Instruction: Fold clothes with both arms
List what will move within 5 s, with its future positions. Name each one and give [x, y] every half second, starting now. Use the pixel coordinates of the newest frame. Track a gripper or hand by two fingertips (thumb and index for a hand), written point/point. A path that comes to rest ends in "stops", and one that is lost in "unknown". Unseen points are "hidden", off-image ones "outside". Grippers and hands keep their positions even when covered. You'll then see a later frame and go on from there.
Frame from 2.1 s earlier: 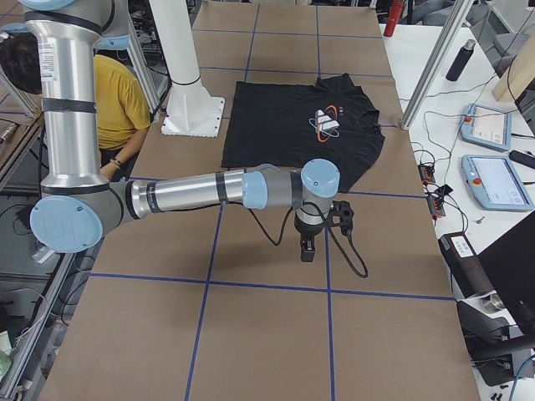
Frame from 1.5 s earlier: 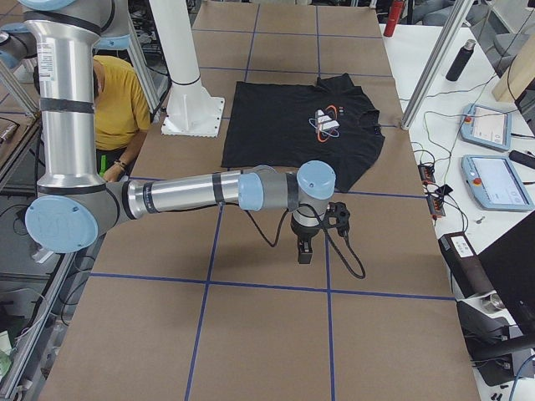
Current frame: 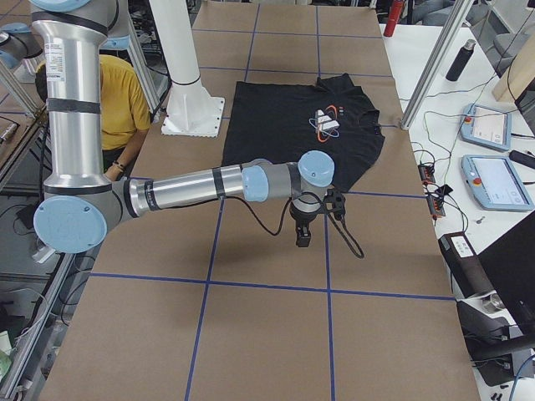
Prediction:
robot's right gripper: [296, 217]/[300, 243] [303, 204]/[305, 228] [333, 186]/[331, 209] [352, 177]/[349, 198] [349, 178]/[346, 196] [348, 180]/[344, 197] [348, 183]/[345, 197] [349, 183]/[346, 195] [348, 187]/[347, 191] [349, 180]/[349, 180] [348, 150]/[348, 150]

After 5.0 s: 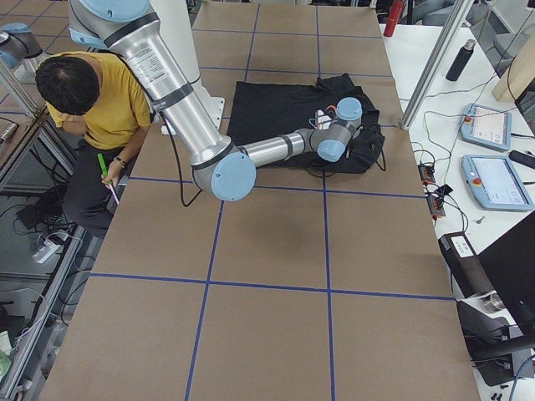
human hand on the left: [67, 118]/[61, 120] [67, 118]/[61, 121] [67, 118]/[61, 121] [66, 119]/[60, 122] [64, 122]/[58, 128] [61, 125]/[56, 134] [63, 119]/[58, 127] [67, 111]/[62, 116] [70, 108]/[65, 111] stops
robot's left gripper: outside/[313, 1] outside/[313, 1] outside/[317, 4] [334, 16]/[330, 20] [343, 47]/[339, 51] [348, 63]/[343, 68] [347, 70]/[343, 74] [347, 72]/[343, 75] [345, 74]/[343, 76] [343, 74]/[343, 74] [339, 68]/[339, 68]
robot's right gripper: [349, 151]/[349, 151] [345, 138]/[345, 138] [344, 138]/[344, 140] [344, 123]/[342, 136] [335, 116]/[332, 134] [330, 118]/[327, 136] stops

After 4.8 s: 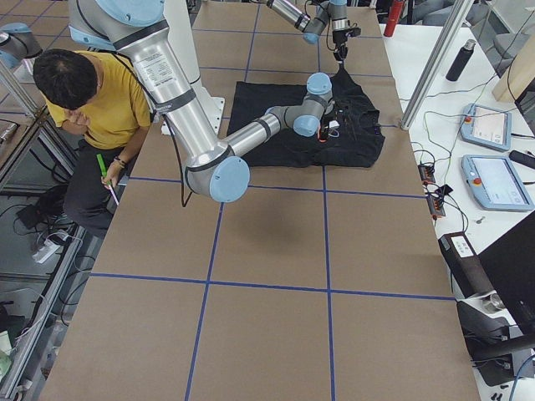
human hand on the left: [71, 110]/[65, 112] [72, 112]/[66, 114] [71, 113]/[65, 114] [69, 114]/[62, 114] [67, 115]/[60, 115] [67, 116]/[61, 116] [67, 117]/[61, 118] [67, 118]/[61, 120] [67, 119]/[61, 120] [65, 121]/[59, 126] [63, 123]/[57, 132]
robot's left gripper: [340, 69]/[340, 69] [336, 65]/[336, 65] [337, 65]/[337, 65] [338, 79]/[338, 79] [335, 91]/[335, 91] [335, 93]/[335, 93] [332, 85]/[331, 86] [324, 76]/[322, 77] [321, 73]/[319, 73] stops
robot's right gripper: [328, 120]/[325, 138] [328, 120]/[326, 138] [328, 120]/[326, 138] [328, 121]/[325, 139] [328, 122]/[325, 140] [328, 122]/[325, 141] [325, 123]/[318, 140] [284, 139]/[273, 156] [253, 145]/[239, 158] [236, 151]/[224, 163] [229, 156]/[218, 167]

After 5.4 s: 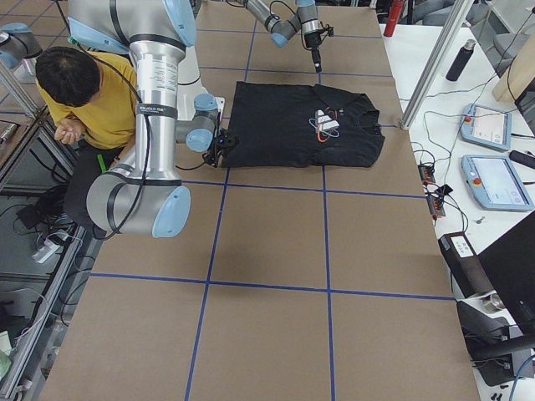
human hand on the left: [61, 125]/[56, 136] [61, 126]/[56, 137] [61, 127]/[56, 137] [61, 127]/[56, 138] [63, 127]/[58, 137] [64, 127]/[59, 137] [64, 127]/[59, 138] [64, 127]/[59, 138] [64, 127]/[59, 138] [64, 129]/[59, 138] [72, 145]/[67, 152]
robot's left gripper: [319, 73]/[317, 73] [318, 73]/[317, 73] [318, 72]/[316, 73] [317, 72]/[316, 73] [309, 71]/[311, 69] [278, 68]/[281, 69] [255, 70]/[258, 72] [238, 78]/[242, 82] [233, 81]/[237, 85] stops
robot's right gripper: [224, 158]/[215, 167] [223, 160]/[215, 169] [222, 162]/[216, 168] [220, 163]/[220, 163] [220, 157]/[220, 157] [218, 151]/[218, 151] stops

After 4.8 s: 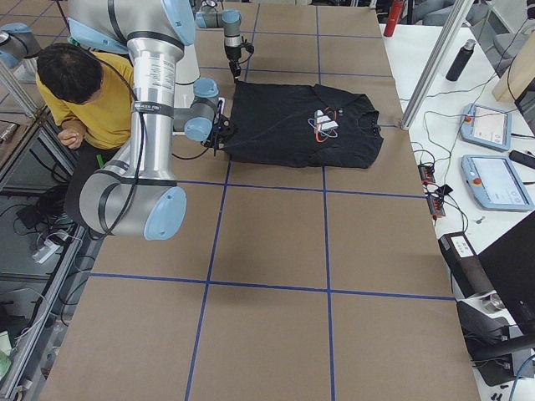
black T-shirt: [302, 125] [301, 125] [299, 123] [298, 120] [306, 121] [315, 122] [322, 123] [327, 124] [330, 125] stops
human hand on the left: [64, 130]/[59, 139] [89, 176]/[85, 183] [90, 149]/[91, 156] [87, 114]/[94, 119] stops
robot's left gripper: [235, 84]/[235, 84] [235, 80]/[235, 80] [232, 66]/[232, 66] [238, 54]/[238, 54] [260, 53]/[260, 53] [287, 56]/[287, 56] [308, 60]/[309, 60] [323, 60]/[323, 60] [332, 64]/[332, 64] [336, 72]/[337, 72] [337, 74]/[337, 74]
robot's right gripper: [216, 148]/[216, 149] [217, 149]/[216, 149] [214, 145]/[214, 145] [223, 140]/[223, 140] [254, 127]/[254, 127] [288, 129]/[288, 129] [318, 134]/[318, 134] [336, 139]/[336, 139] [345, 144]/[344, 144] [351, 150]/[351, 150] [360, 154]/[360, 154]

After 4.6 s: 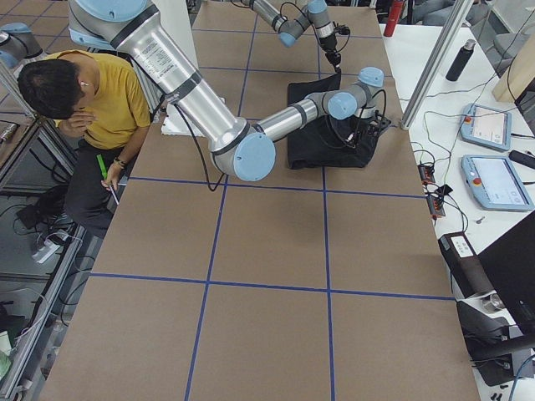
black T-shirt: [331, 125] [332, 126] [332, 126] [333, 126] [333, 126] [333, 126] [333, 126] [333, 126] [333, 126] [332, 127] [322, 131]
human hand on the left: [86, 113]/[94, 118] [88, 115]/[96, 120] [89, 118]/[98, 123] [88, 118]/[96, 123] [86, 115]/[91, 120] [84, 114]/[90, 118] [83, 114]/[88, 117] [81, 112]/[87, 115] [80, 110]/[86, 112] [76, 109]/[83, 112] [73, 110]/[81, 112]
robot's right gripper: [352, 150]/[352, 150] [361, 154]/[361, 154] [364, 158]/[363, 158] [365, 157]/[362, 160] [355, 149]/[348, 156] [322, 151]/[312, 162] [311, 155]/[301, 166] [304, 155]/[295, 166] [302, 159]/[296, 165] [299, 160]/[299, 160] [285, 157]/[285, 157]

